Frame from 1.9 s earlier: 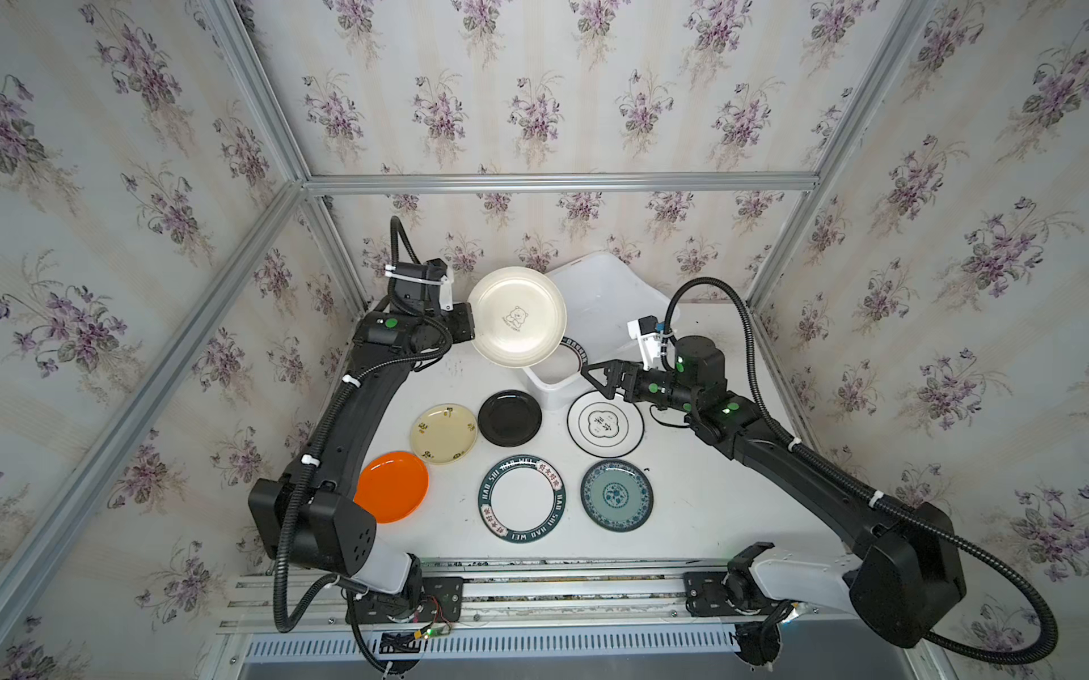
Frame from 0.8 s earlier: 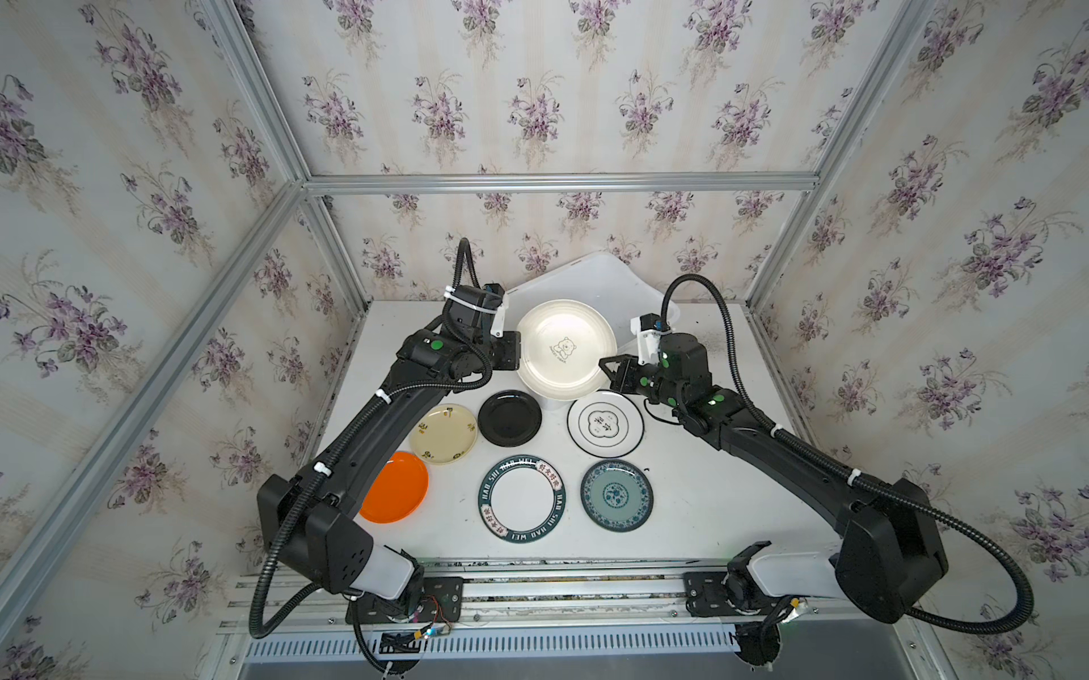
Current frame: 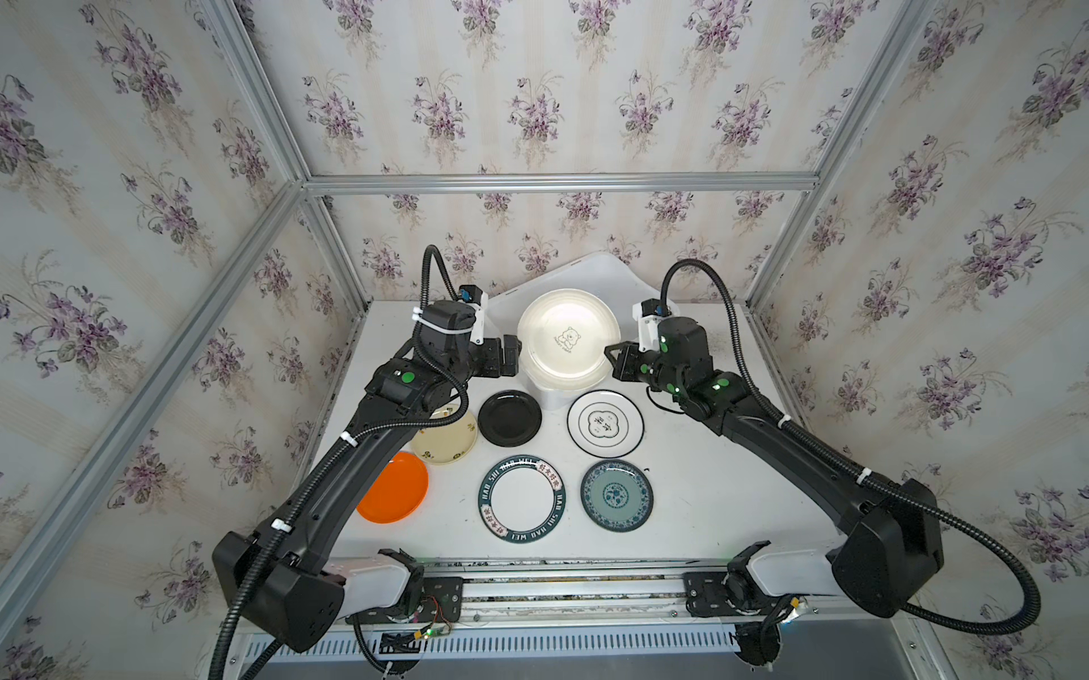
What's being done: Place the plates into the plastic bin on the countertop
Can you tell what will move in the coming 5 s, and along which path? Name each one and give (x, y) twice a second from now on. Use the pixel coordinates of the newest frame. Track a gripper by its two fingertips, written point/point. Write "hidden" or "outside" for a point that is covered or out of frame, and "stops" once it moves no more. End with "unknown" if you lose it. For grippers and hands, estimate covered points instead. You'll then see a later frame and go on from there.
robot's left gripper: (474, 342)/(519, 344) (463, 370)/(507, 373) (468, 376)/(510, 378) (458, 367)/(502, 367) (447, 363)/(493, 363) (450, 363)/(496, 363) (445, 369)/(492, 368) (428, 399)/(474, 393) (431, 435)/(475, 429) (431, 446)/(474, 441) (439, 452)/(481, 448)
robot's right gripper: (605, 349)/(609, 350) (617, 325)/(621, 325) (608, 322)/(611, 322) (591, 322)/(594, 322) (586, 335)/(590, 334) (576, 341)/(595, 339) (574, 302)/(612, 296) (598, 321)/(640, 323) (621, 351)/(664, 354) (629, 380)/(670, 383) (628, 426)/(666, 434)

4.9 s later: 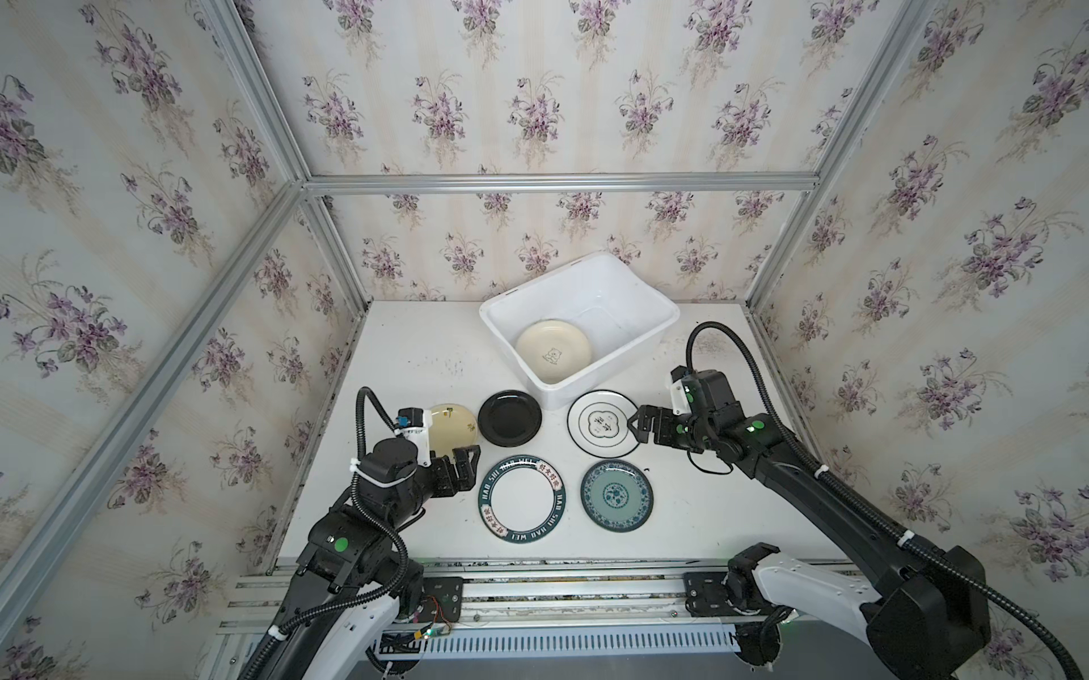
white plate with thin black rim: (606, 423) (606, 423) (606, 423) (605, 424) (603, 425) (600, 422) (622, 423) (645, 425) (652, 416) (645, 402) (621, 362)
robot's left gripper: (437, 453)/(479, 448) (462, 450)/(500, 447) (482, 442)/(514, 439) (481, 442)/(512, 438) (480, 445)/(511, 439) (476, 444)/(508, 437) (475, 440)/(507, 435) (473, 437)/(506, 431) (474, 430)/(507, 425) (480, 421)/(513, 415) (482, 419)/(515, 413)
robot's right gripper: (628, 423)/(667, 431) (624, 430)/(658, 444) (622, 424)/(652, 440) (625, 428)/(647, 442) (623, 425)/(635, 436) (630, 424)/(633, 426) (652, 424)/(655, 426) (676, 426)/(679, 428) (684, 416)/(687, 418) (682, 402)/(685, 403) (658, 360)/(661, 362)

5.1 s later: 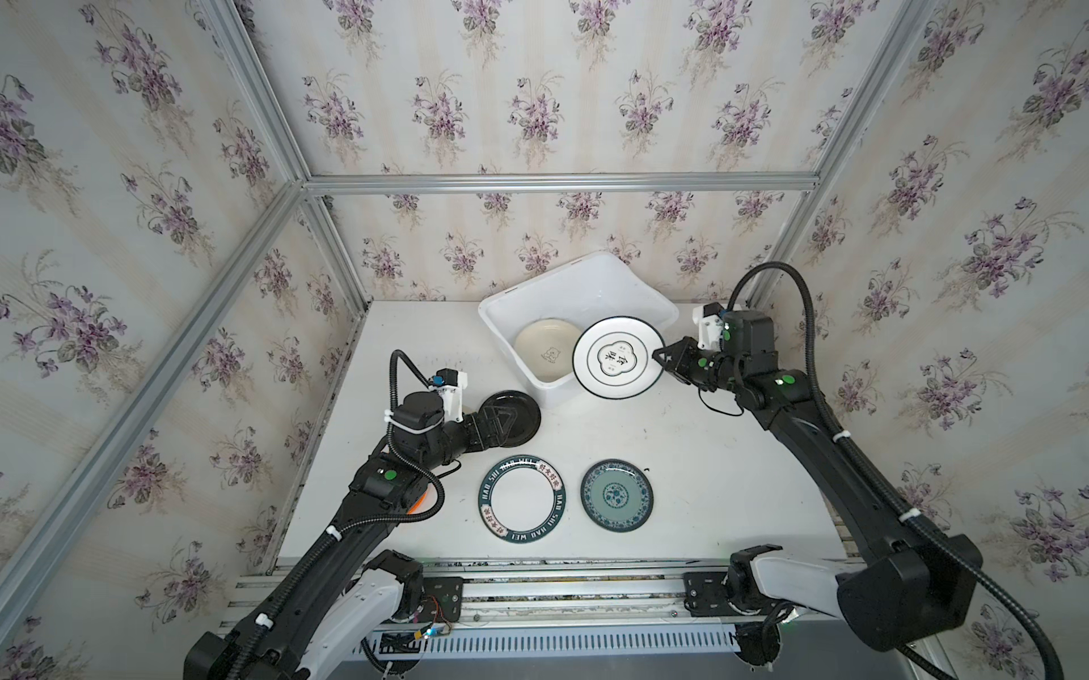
white plate with thin black rim: (618, 357) (592, 329) (570, 318) (557, 324) (551, 329) (550, 339) (550, 348) stops
robot's left gripper: (482, 418)/(515, 412) (475, 408)/(509, 402) (471, 406)/(506, 398) (468, 403)/(503, 394) (466, 404)/(500, 394) (466, 404)/(500, 394) (485, 416)/(519, 411) (504, 449)/(538, 448) (527, 457)/(561, 460) stops
robot's right gripper: (654, 353)/(656, 355) (618, 316)/(621, 317) (595, 308)/(597, 309) (578, 315)/(581, 316) (574, 317)/(577, 318) (569, 313)/(592, 316) (592, 282)/(625, 284) (642, 346)/(682, 349) (655, 429)/(691, 438) (646, 477)/(677, 493) (640, 483)/(667, 501)

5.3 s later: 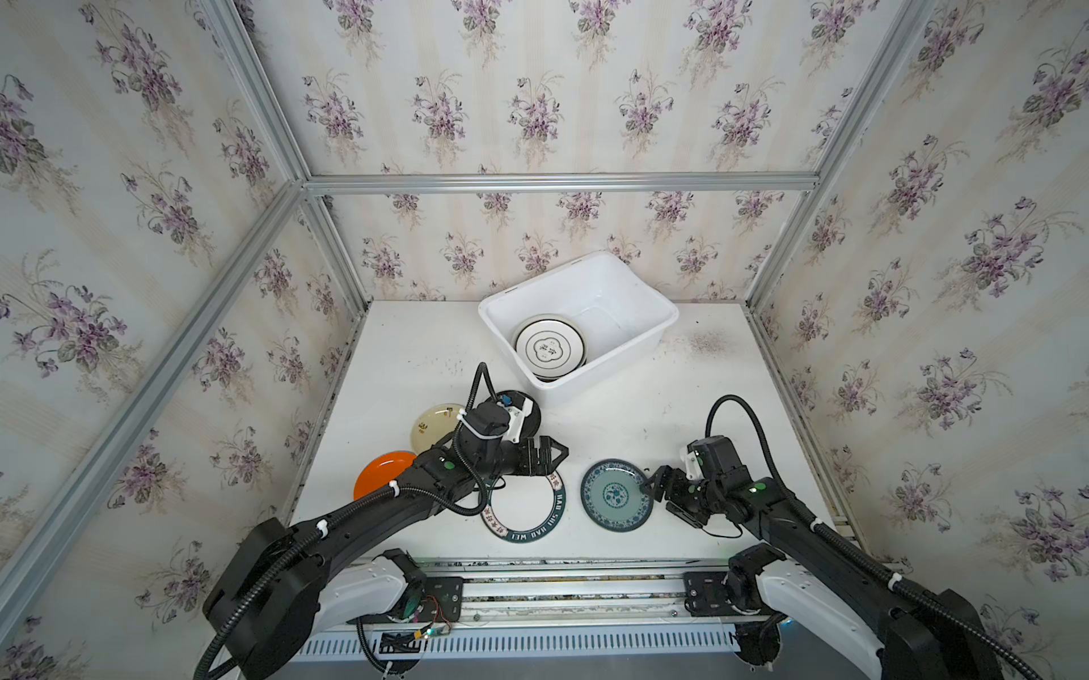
teal patterned plate: (616, 495) (616, 495) (616, 495) (607, 483) (616, 477) (623, 457) (630, 429) (604, 363) (572, 322) (557, 317) (553, 329)
robot's left gripper: (535, 453)/(567, 453) (535, 452)/(567, 452) (526, 449)/(559, 448) (518, 450)/(552, 449) (513, 451)/(548, 451) (497, 439)/(534, 442) (490, 438)/(528, 442) (474, 436)/(514, 438) (468, 433)/(510, 433) (453, 404)/(498, 402) (426, 400)/(475, 395)
robot's right gripper: (640, 489)/(666, 508) (641, 495)/(658, 507) (638, 496)/(651, 504) (641, 494)/(642, 495) (644, 488)/(647, 490) (652, 469)/(655, 471) (661, 441)/(664, 443) (647, 383)/(650, 384) (594, 323)/(597, 324) (577, 309)/(581, 310) (577, 336)/(581, 336)

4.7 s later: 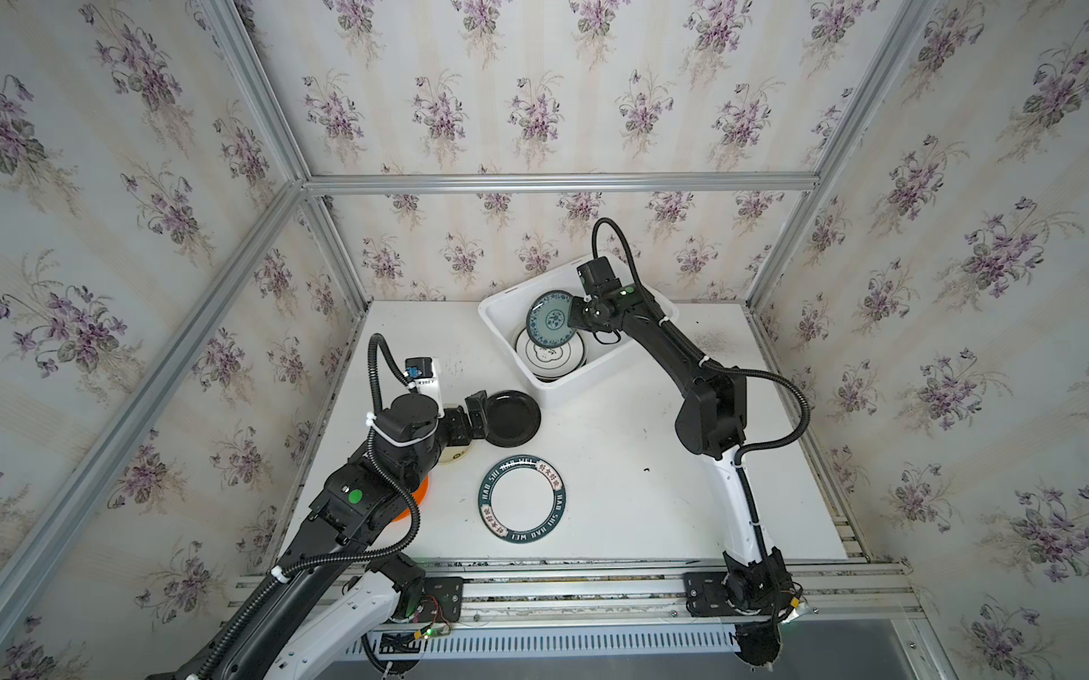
teal patterned plate: (555, 318) (551, 337) (551, 347) stops
robot's left gripper: (437, 397)/(485, 393) (433, 413)/(480, 408) (436, 427)/(482, 422) (444, 443)/(487, 439) (447, 460)/(489, 455) (455, 490)/(495, 480) (463, 503)/(501, 491) (474, 504)/(503, 493) (485, 500)/(505, 491) (492, 496)/(504, 491) (499, 495)/(504, 493)
robot's right gripper: (577, 318)/(581, 319) (576, 335)/(579, 336) (562, 326)/(594, 327) (567, 288)/(609, 289) (584, 320)/(626, 322) (603, 370)/(641, 376) (594, 398)/(624, 407) (599, 408)/(627, 417) (600, 410)/(629, 421) (602, 419)/(632, 430) (604, 422)/(634, 433)

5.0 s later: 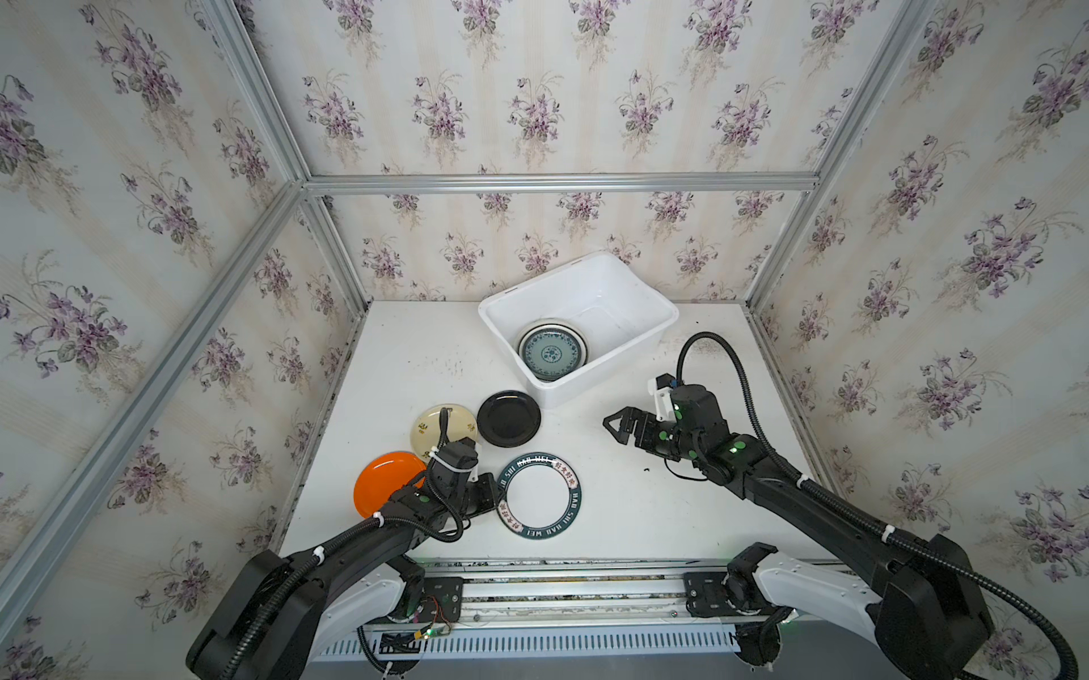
white plate with green lettered rim: (538, 495) (544, 491) (547, 480) (557, 462) (567, 447) (576, 445) (583, 440) (596, 411) (581, 352) (563, 335) (562, 341)
robot's left gripper: (500, 495)/(505, 493) (507, 486)/(510, 485) (512, 471)/(514, 471) (521, 445)/(522, 445) (530, 437)/(532, 437) (539, 432)/(541, 431) (526, 426)/(554, 422) (501, 418)/(536, 416) (483, 414)/(522, 413) (472, 417)/(512, 414) (466, 421)/(506, 417)
robot's right gripper: (604, 422)/(634, 434) (606, 427)/(637, 439) (608, 431)/(637, 443) (601, 428)/(626, 441) (596, 432)/(616, 446) (602, 438)/(609, 443) (620, 434)/(622, 436) (630, 406)/(632, 407) (607, 338)/(610, 339) (589, 329)/(591, 330) (586, 330)/(589, 331)

